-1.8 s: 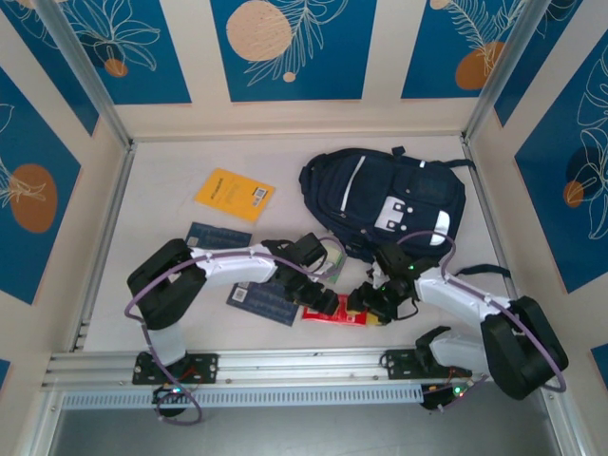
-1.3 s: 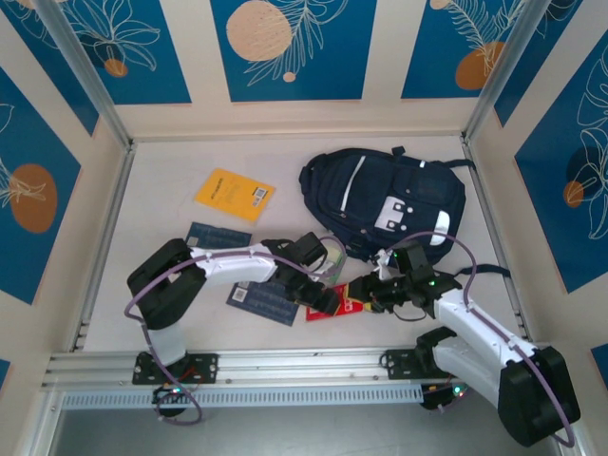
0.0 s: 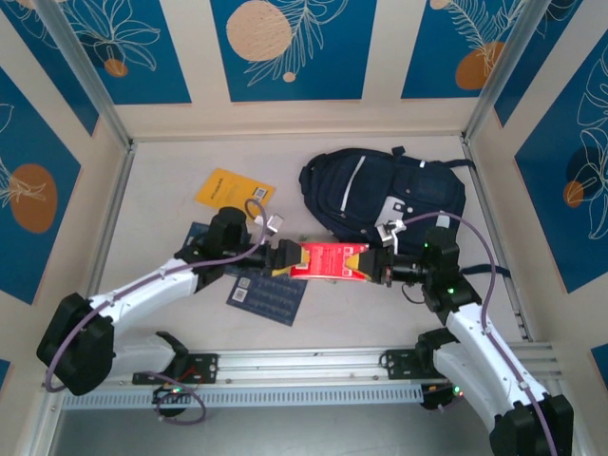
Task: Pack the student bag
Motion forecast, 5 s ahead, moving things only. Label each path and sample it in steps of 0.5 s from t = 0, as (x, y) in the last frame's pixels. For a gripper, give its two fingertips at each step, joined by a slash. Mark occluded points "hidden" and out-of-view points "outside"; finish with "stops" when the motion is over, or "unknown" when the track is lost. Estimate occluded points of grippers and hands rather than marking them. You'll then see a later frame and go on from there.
red book: (330, 261) (327, 257) (323, 256) (300, 247) (263, 231) (258, 234) (258, 234) (281, 233) (303, 232) (331, 230) (366, 232)
robot's left gripper: (295, 266)/(308, 259) (305, 254)/(308, 249) (307, 249)/(308, 249) (285, 241)/(285, 241) (249, 226)/(250, 226) (247, 228)/(247, 228) (247, 228)/(248, 228) (249, 229)/(249, 229) (271, 220)/(271, 220) (317, 224)/(318, 224) (368, 221)/(368, 221)
robot's right gripper: (347, 262)/(347, 263) (344, 259)/(344, 259) (342, 257)/(342, 259) (355, 240)/(364, 248) (350, 192)/(369, 202) (329, 177)/(352, 186) (340, 192)/(342, 192) (364, 190)/(364, 190) (389, 193)/(389, 193) (394, 186)/(394, 186) (390, 184)/(390, 184)

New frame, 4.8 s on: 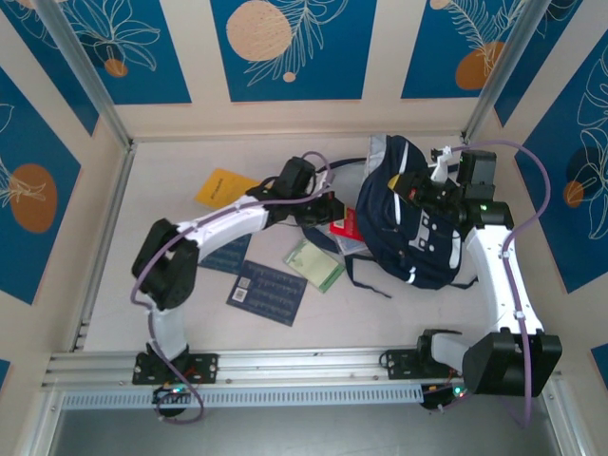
red book: (359, 226) (375, 240) (381, 246) (382, 247) (383, 247) hidden hidden hidden hidden hidden hidden
light green notebook: (314, 265) (314, 265) (314, 265) (313, 265) (314, 265) (314, 265) (314, 265) (317, 268) (321, 272) (328, 275) (334, 278)
navy backpack: (391, 213) (390, 214) (389, 215) (387, 216) (392, 217) (406, 220) (417, 223) stops
robot's left gripper: (346, 218)/(347, 218) (373, 239)/(390, 236) (326, 232)/(349, 231) (331, 238)/(351, 237) (365, 223)/(381, 220) (339, 222)/(361, 220) (287, 230)/(311, 228) (286, 247)/(308, 244) (302, 259)/(322, 255) (311, 267)/(329, 263) (315, 270)/(331, 267)
robot's right gripper: (390, 183)/(391, 184) (390, 185)/(390, 185) (385, 189)/(385, 190) (384, 190)/(384, 190) (384, 189)/(384, 189) (403, 184)/(404, 184) (386, 181)/(407, 189) (352, 263)/(363, 270) (345, 265)/(356, 275) (354, 273)/(366, 284) (354, 279)/(364, 291)

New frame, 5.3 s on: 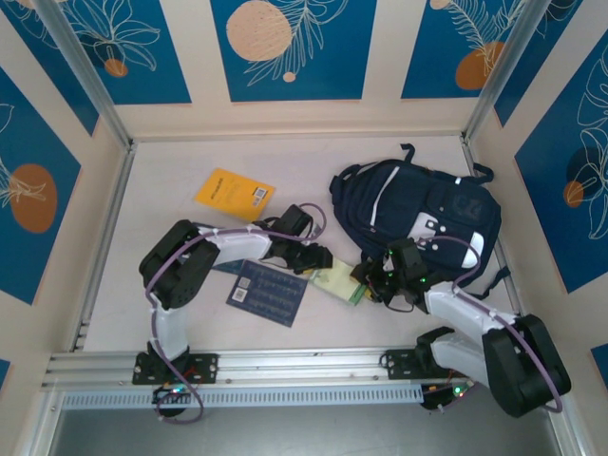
light green notebook: (338, 280) (337, 278) (343, 259) (342, 254) (341, 253) (337, 255) (312, 242) (278, 232) (272, 231) (274, 233) (287, 233)
navy backpack: (416, 223) (416, 223) (416, 223) (416, 223) (416, 223) (416, 223) (416, 223) (416, 223) (414, 226) (411, 230) (402, 234)
robot's left gripper: (318, 272)/(331, 269) (321, 273)/(334, 270) (314, 262)/(334, 256) (315, 259)/(326, 253) (320, 252)/(323, 250) (319, 250)/(321, 247) (307, 243)/(309, 242) (263, 222)/(266, 221) (259, 229)/(262, 227) (261, 229)/(263, 228) (272, 227)/(274, 226)
robot's right gripper: (351, 276)/(359, 286) (352, 275)/(354, 278) (358, 254)/(360, 257) (356, 248)/(357, 251) (357, 248)/(357, 250) (349, 252)/(349, 254) (352, 239)/(358, 248) (370, 198)/(388, 209) (362, 194)/(384, 203) (372, 201)/(373, 201) (383, 215)/(383, 215)

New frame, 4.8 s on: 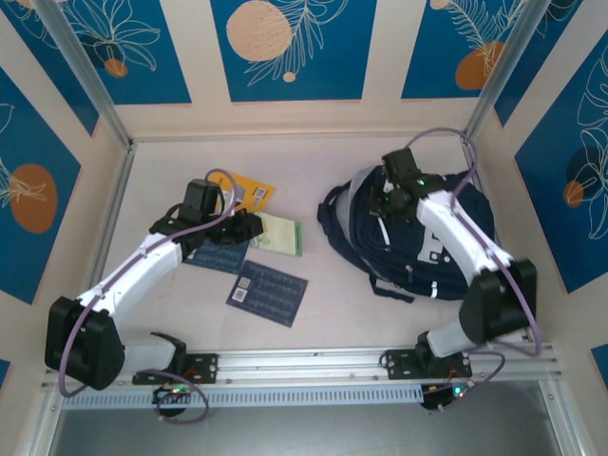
light green notebook: (275, 234) (317, 235) (357, 226) hidden (371, 235) hidden hidden hidden hidden hidden hidden
dark blue book: (267, 294) (267, 294) (267, 294) (267, 294) (267, 294) (267, 294) (267, 294) (267, 294) (267, 294) (278, 290) (292, 285)
navy backpack: (409, 232) (397, 234) (391, 234) (391, 234) (391, 234) (393, 234) (405, 239) stops
robot's left gripper: (262, 230)/(264, 229) (306, 227)/(309, 227) (346, 220)/(348, 219) (401, 243)/(413, 235) (365, 242)/(385, 233) (338, 238)/(359, 229) (267, 227)/(294, 220) (226, 265)/(256, 255) (221, 299)/(249, 285) (236, 305)/(260, 291) (258, 276)/(281, 263)
robot's right gripper: (376, 209)/(377, 209) (386, 211)/(386, 211) (381, 212)/(381, 212) (383, 210)/(383, 210) (391, 210)/(391, 210) (397, 210)/(397, 210) (381, 209)/(387, 212) (358, 213)/(373, 213) (281, 277)/(292, 271) (283, 276)/(294, 270) (305, 281)/(315, 277)

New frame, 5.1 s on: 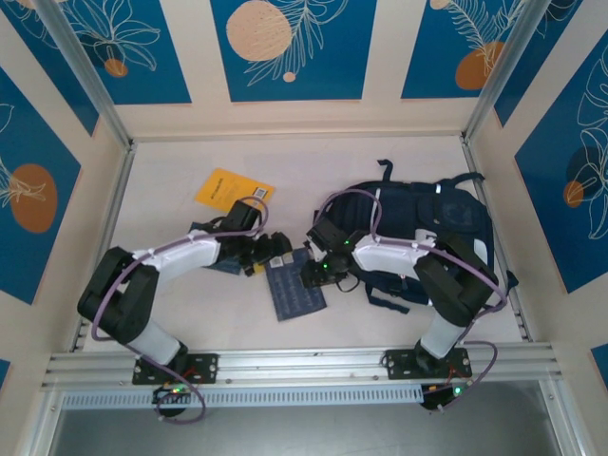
dark blue book: (295, 284) (295, 282) (289, 282) (291, 280) (293, 276) (294, 276) (302, 259) (311, 242) (322, 222) (325, 210) (313, 207)
robot's left gripper: (267, 267)/(289, 253) (260, 272)/(284, 262) (266, 284)/(286, 275) (268, 281)/(283, 274) (283, 273)/(292, 268) (287, 280)/(288, 279) (291, 256)/(292, 256) (295, 254)/(296, 254) (290, 242)/(298, 233) (304, 233)/(311, 225) (313, 225)/(313, 224)
robot's right gripper: (307, 282)/(317, 280) (313, 282)/(322, 283) (310, 282)/(315, 284) (311, 283)/(315, 284) (313, 282)/(316, 283) (311, 280)/(319, 282) (314, 251)/(327, 256) (320, 260)/(320, 260) (331, 238)/(331, 238) (330, 227)/(330, 228) (330, 225)/(330, 226)

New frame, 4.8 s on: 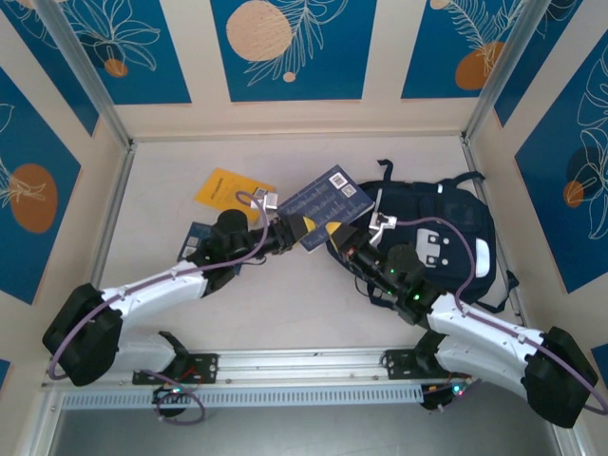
dark blue book: (325, 208) (294, 206) (263, 204) (262, 211) (263, 213) (264, 215) (275, 218) (304, 228) (323, 232) (317, 224) (312, 217)
navy backpack: (410, 242) (410, 242) (410, 242) (410, 242) (410, 242) (409, 242) (398, 241) (381, 239) (373, 237) stops
robot's left gripper: (311, 229)/(314, 225) (305, 227)/(306, 227) (257, 218)/(259, 217) (254, 223)/(256, 223) (257, 225)/(259, 225) (257, 226)/(259, 226) (260, 229)/(262, 228) (294, 241)/(295, 240) (326, 248)/(327, 247) (346, 244)/(347, 243) (298, 231)/(300, 231)
robot's right gripper: (328, 226)/(329, 226) (336, 230)/(341, 238) (368, 218)/(385, 231) (351, 215)/(385, 223) (359, 225)/(380, 228) (367, 226)/(367, 226) (364, 223)/(364, 223) (367, 216)/(367, 216) stops

